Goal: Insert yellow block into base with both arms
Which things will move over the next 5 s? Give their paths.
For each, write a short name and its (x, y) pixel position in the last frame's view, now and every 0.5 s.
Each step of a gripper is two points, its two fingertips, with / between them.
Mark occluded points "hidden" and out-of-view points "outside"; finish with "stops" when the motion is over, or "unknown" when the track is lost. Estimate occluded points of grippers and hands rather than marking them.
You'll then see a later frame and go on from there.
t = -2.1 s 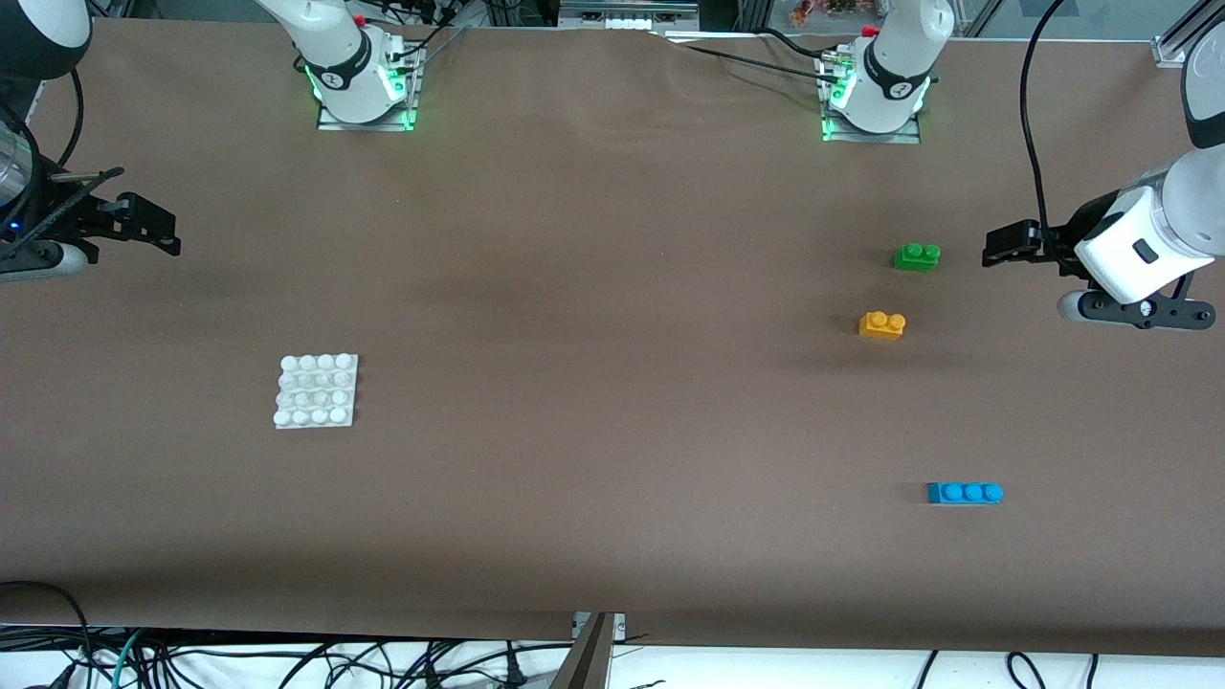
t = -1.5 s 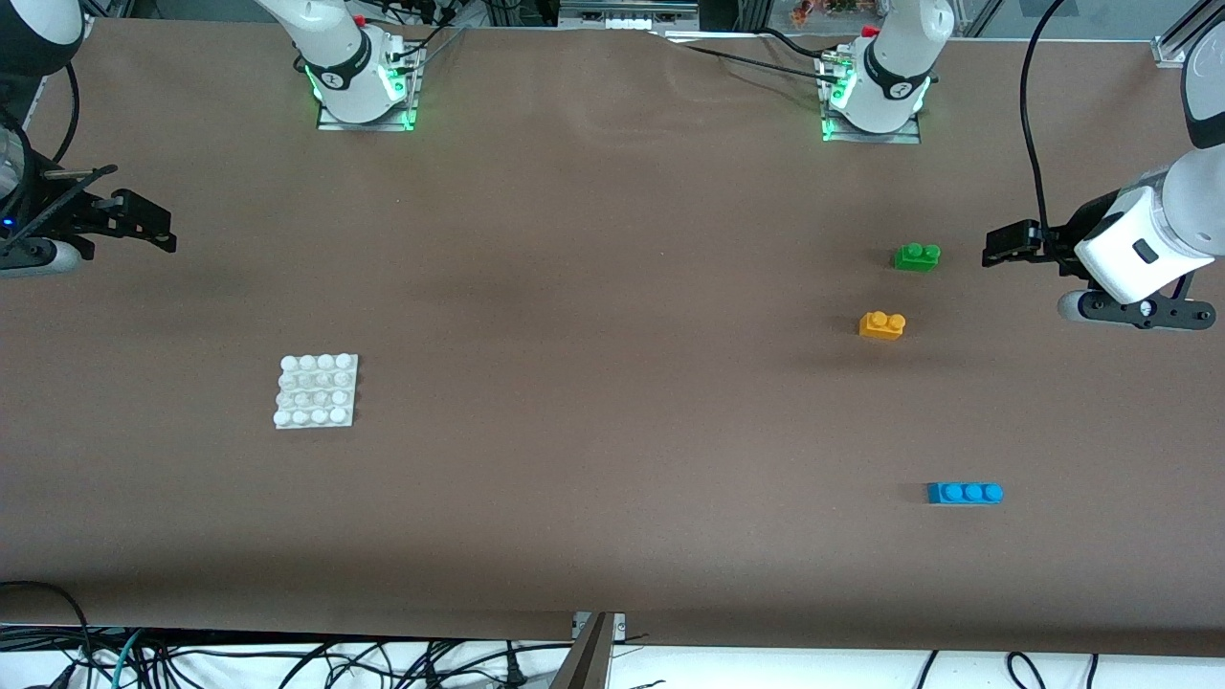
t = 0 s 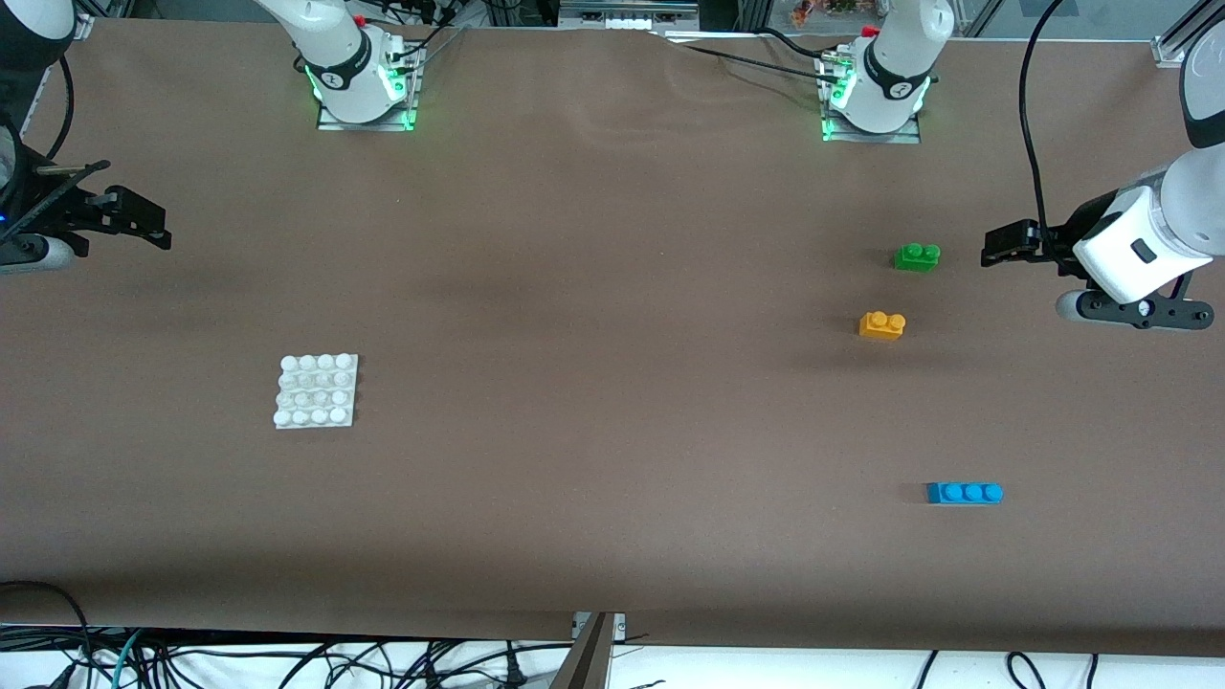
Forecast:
robot's right gripper: (90, 249)/(164, 243) (88, 250)/(163, 243) (96, 276)/(170, 270) (94, 278)/(167, 272) (105, 289)/(177, 284) (187, 368)/(246, 364) (238, 390)/(290, 387) (251, 394)/(300, 391) (256, 395)/(305, 393) (258, 399)/(306, 396) (267, 399)/(309, 397)

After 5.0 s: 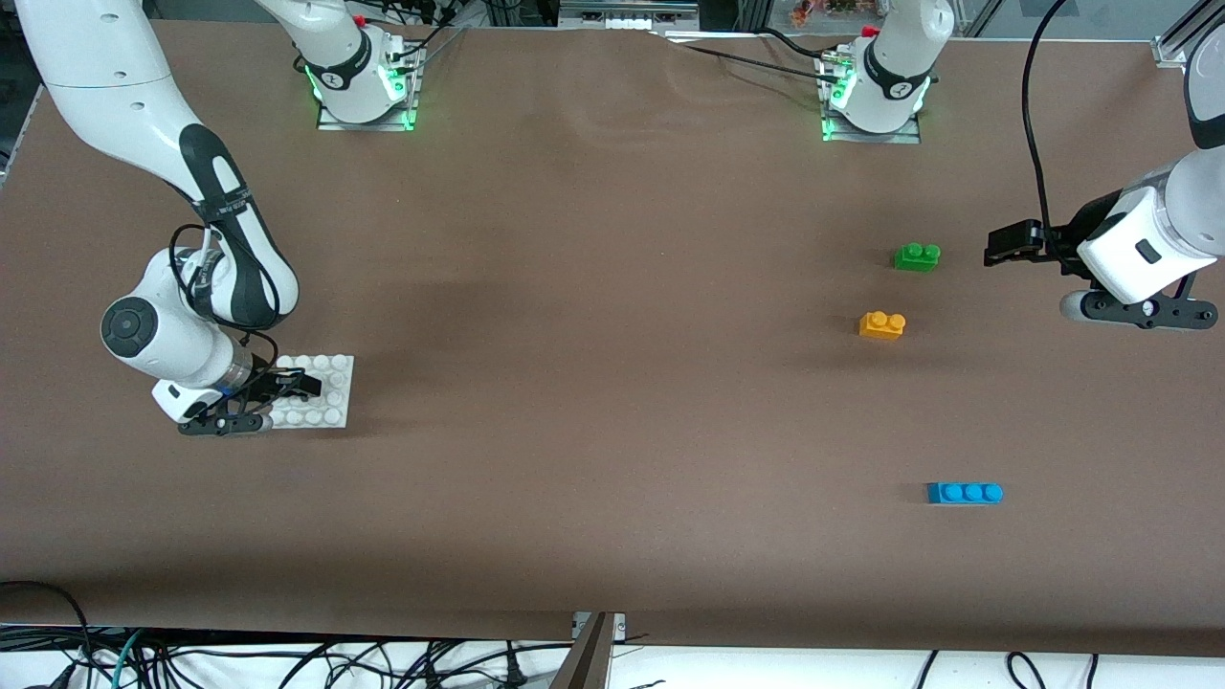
white studded base: (312, 392) (339, 392) (393, 390) (452, 381) (515, 380) (581, 382) (634, 365) (653, 350) stops
robot's right gripper: (270, 399)/(309, 397) (300, 400)/(333, 399) (356, 398)/(389, 396) (412, 390)/(446, 387) (477, 389)/(511, 388) (545, 385)/(578, 387) (598, 367)/(631, 370) (618, 356)/(653, 355) (613, 363)/(662, 362) (498, 363)/(556, 372) (190, 291)/(262, 294)

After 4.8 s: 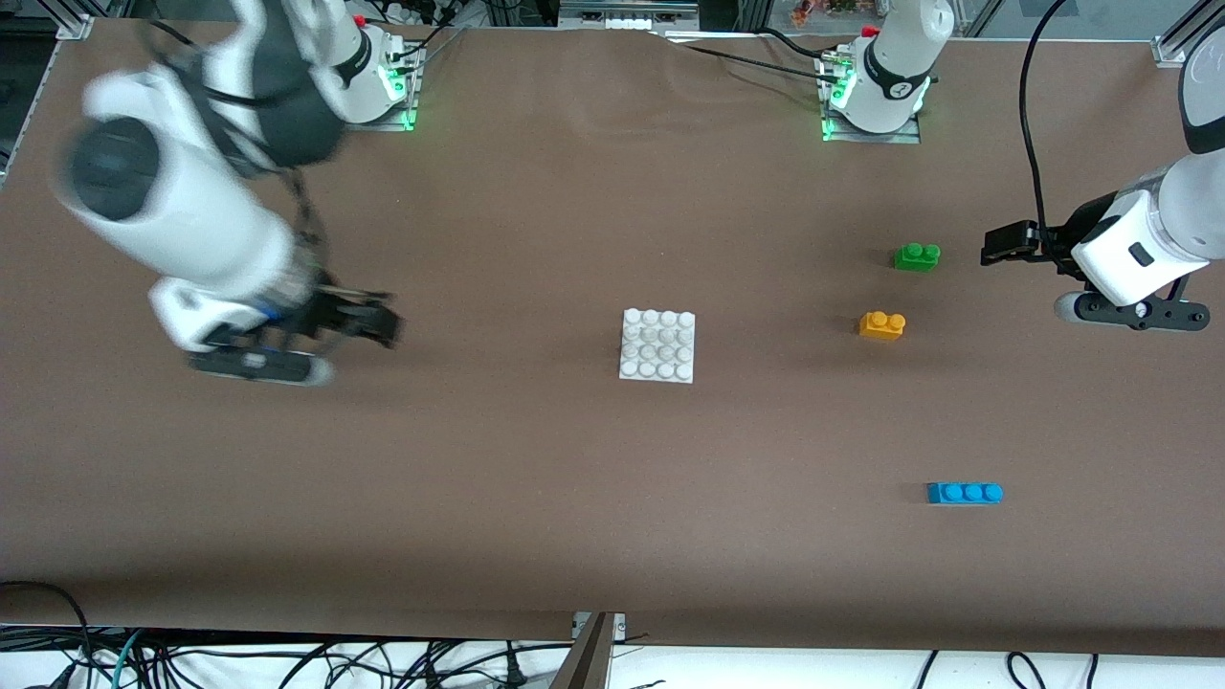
yellow block: (882, 325) (882, 325) (882, 325) (882, 325) (882, 325) (882, 325) (882, 325) (879, 323) (860, 313) (841, 302) (829, 295)
robot's left gripper: (986, 257)/(1056, 264) (959, 271)/(1024, 277) (912, 286)/(971, 293) (890, 311)/(945, 320) (868, 330)/(918, 339) (860, 321)/(909, 329) (857, 319)/(904, 328) (856, 319)/(901, 327) (861, 323)/(895, 329) (858, 308)/(896, 317) (778, 281)/(820, 294)
robot's right gripper: (333, 335)/(399, 343) (97, 249)/(172, 247) (86, 232)/(162, 229) (88, 237)/(164, 235) (85, 245)/(162, 243) stops

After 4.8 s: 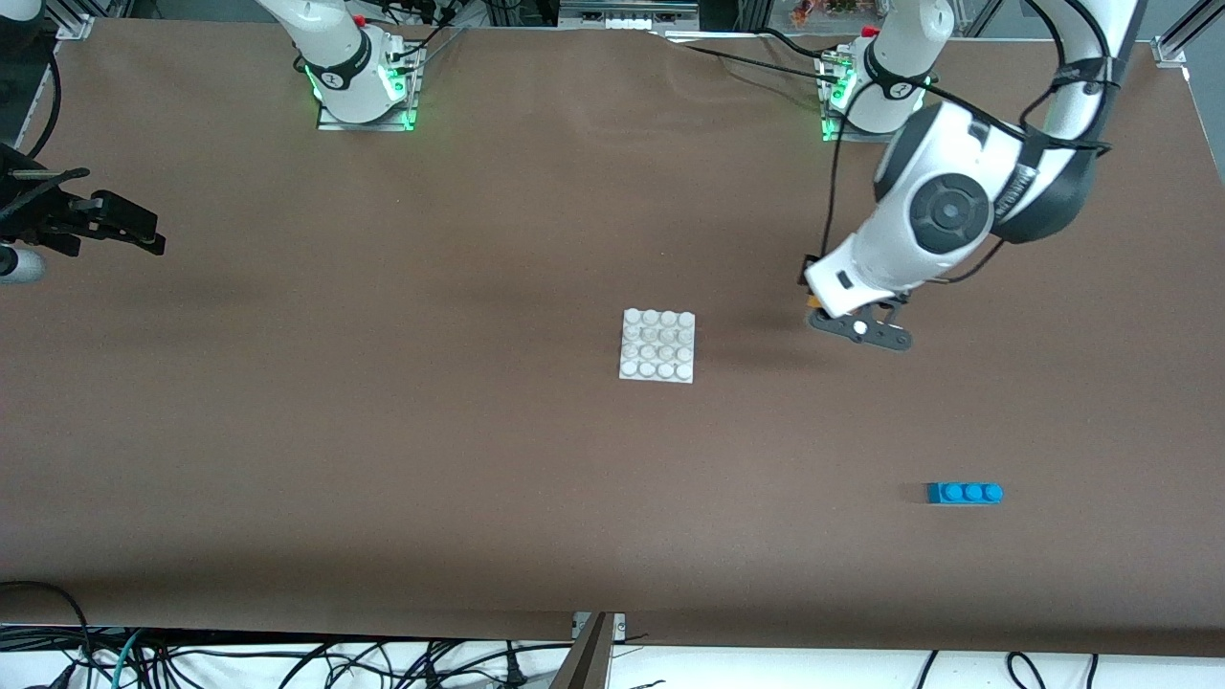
robot's left gripper: (810, 287)/(851, 298) (732, 275)/(772, 285) (688, 330)/(725, 337) (634, 317)/(670, 323) (645, 326)/(681, 330) (645, 327)/(680, 331) (645, 327)/(680, 331) (644, 325)/(679, 329) stops

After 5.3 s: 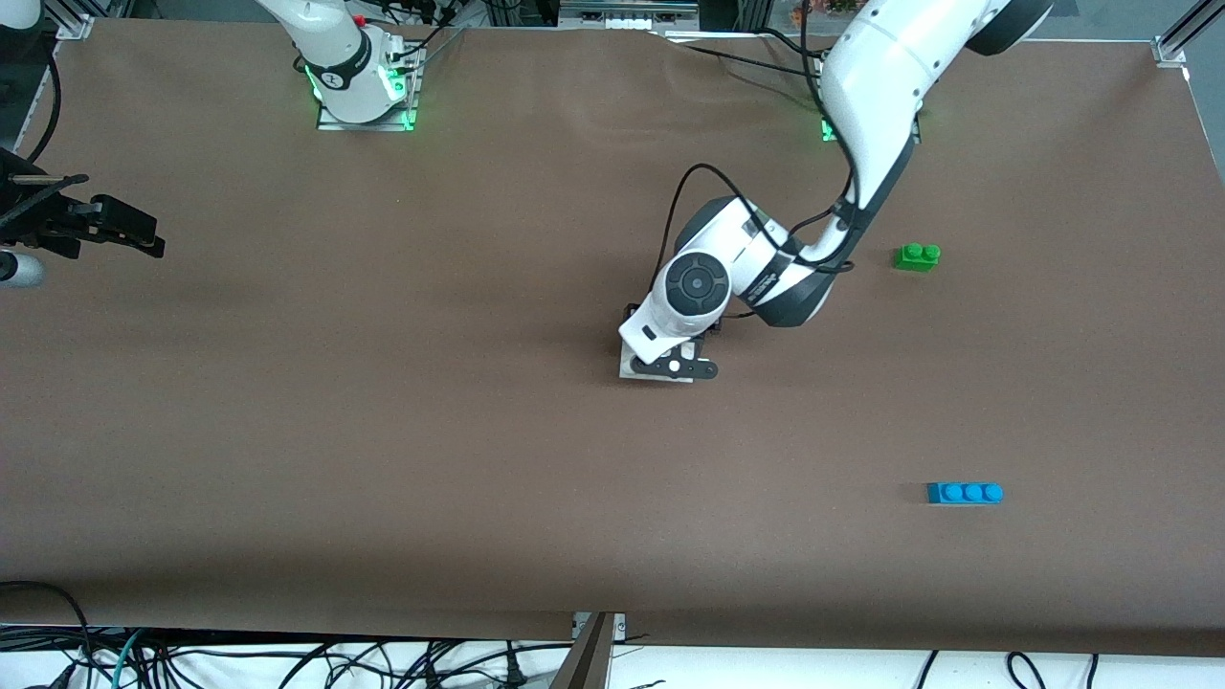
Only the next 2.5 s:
robot's left gripper: (641, 322)/(693, 327) (712, 311)/(772, 316) (827, 271)/(897, 274) (969, 255)/(1042, 264) (975, 250)/(1048, 258) (975, 245)/(1046, 253)

